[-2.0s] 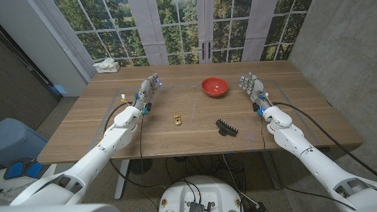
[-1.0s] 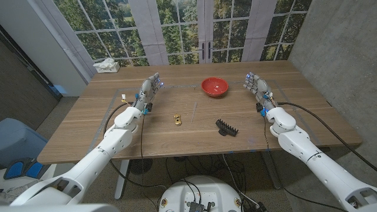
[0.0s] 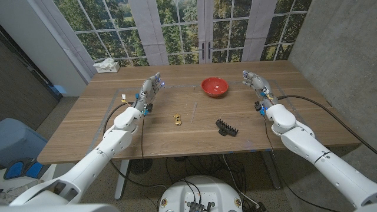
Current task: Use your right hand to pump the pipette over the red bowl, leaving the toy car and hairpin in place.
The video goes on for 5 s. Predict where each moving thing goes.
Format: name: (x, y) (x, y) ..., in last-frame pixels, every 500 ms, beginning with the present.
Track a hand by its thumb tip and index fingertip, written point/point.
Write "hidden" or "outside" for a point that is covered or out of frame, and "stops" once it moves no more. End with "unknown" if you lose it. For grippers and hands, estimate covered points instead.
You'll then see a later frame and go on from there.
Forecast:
left robot hand: (151, 79)/(159, 73) (150, 79)/(158, 72) (147, 79)/(156, 72) (145, 79)/(154, 72) (144, 79)/(154, 72) (144, 79)/(154, 72) (144, 79)/(154, 72) (144, 80)/(154, 72) (142, 81)/(154, 72) stops
right robot hand: (252, 78)/(245, 71) (246, 78)/(238, 72) (240, 77)/(234, 71) (233, 75)/(229, 71) (227, 76)/(225, 71) (220, 78)/(220, 72) (214, 81)/(216, 75) (209, 83)/(211, 77) (204, 86)/(205, 79) (201, 88)/(200, 82) (197, 91)/(197, 85)

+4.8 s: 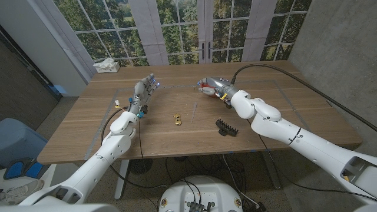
right robot hand: (199, 90)/(198, 84) (195, 92)/(194, 87) (193, 95)/(193, 89) (193, 98)/(191, 92) (195, 101)/(191, 94) (195, 104)/(191, 96) (195, 106)/(191, 99) (196, 107)/(192, 101) (197, 108)/(194, 104) stops

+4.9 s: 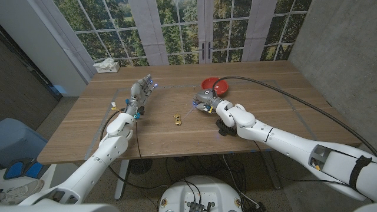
clear plastic pipette: (190, 111) (189, 105) (189, 99) (189, 95) (190, 92) (190, 90) (188, 86) (188, 84) stops
gold toy car: (177, 120) (171, 116) (164, 113) (158, 109) stops
left robot hand: (137, 83)/(150, 75) (138, 83)/(151, 75) (139, 82)/(152, 74) (144, 81)/(155, 73) (150, 79)/(159, 73) (159, 77)/(165, 71) (164, 76)/(170, 69) (167, 75)/(173, 68) (170, 75)/(176, 68) (174, 76)/(178, 68) (175, 78)/(179, 70)
right robot hand: (196, 107)/(194, 104) (197, 104)/(196, 101) (198, 101)/(198, 98) (199, 98)/(198, 96) (200, 96)/(199, 93) (199, 93)/(199, 90) (199, 90)/(198, 87) (197, 89)/(197, 86) (196, 87)/(195, 83) stops

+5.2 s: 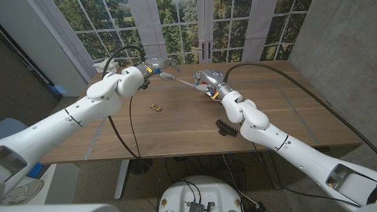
clear plastic pipette: (187, 83) (187, 83) (187, 82) (186, 83) (186, 83) (186, 83) (186, 83) (186, 82) (187, 81) (188, 78) (189, 76)
left robot hand: (176, 79)/(180, 71) (177, 79)/(182, 74) (179, 81)/(183, 77) (179, 81)/(183, 79) (179, 82)/(181, 80) (179, 81)/(181, 80) (179, 80)/(180, 79) (178, 80)/(180, 78) (179, 79)/(180, 77) (179, 78)/(182, 75) (181, 77)/(185, 73)
right robot hand: (195, 87)/(194, 84) (195, 87)/(195, 84) (194, 86)/(195, 83) (193, 86)/(194, 83) (193, 86)/(194, 83) (193, 86)/(194, 83) (194, 85)/(195, 80) (196, 83)/(199, 75) (201, 79)/(204, 74) (203, 77)/(204, 74) (204, 73)/(205, 71)

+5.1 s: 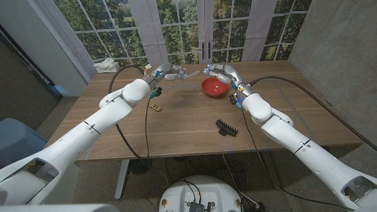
clear plastic pipette: (190, 75) (191, 74) (193, 72) (195, 71) (197, 71) (199, 72) (200, 73) (201, 73) (200, 72) stops
left robot hand: (181, 77)/(186, 73) (183, 75)/(188, 72) (184, 74)/(191, 71) (187, 74)/(194, 70) (190, 74)/(198, 71) (193, 75)/(200, 72) (195, 76)/(202, 74) (197, 76)/(202, 74) stops
right robot hand: (204, 72)/(205, 70) (204, 70)/(205, 67) (204, 68)/(205, 64) (203, 66)/(204, 61) (201, 65)/(203, 61) (199, 65)/(200, 62) (198, 65)/(199, 62) (198, 65)/(199, 62) (200, 63)/(201, 60) (202, 62)/(203, 60) (203, 62)/(203, 59)

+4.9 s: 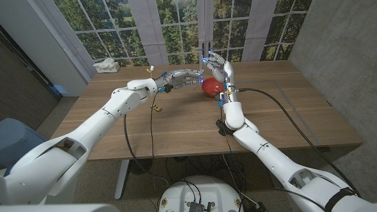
clear plastic pipette: (201, 70) (201, 70) (201, 71) (202, 71) (203, 71) (204, 72) (204, 72) (206, 71) (209, 67) (211, 64) (212, 59)
left robot hand: (197, 73)/(203, 71) (197, 73)/(203, 72) (198, 74)/(204, 72) (199, 74)/(205, 73) (200, 74)/(206, 73) (197, 73)/(205, 72) (192, 72)/(203, 69) (186, 71)/(199, 67) (181, 71)/(193, 66) (176, 71)/(187, 65) (173, 73)/(185, 67)
right robot hand: (203, 62)/(203, 59) (203, 61)/(202, 58) (201, 62)/(201, 58) (200, 62)/(200, 58) (201, 62)/(201, 59) (202, 62)/(202, 59) (203, 61)/(203, 59) (206, 59)/(206, 56) (209, 55)/(209, 52) (212, 52)/(212, 48) (213, 47)/(212, 44)

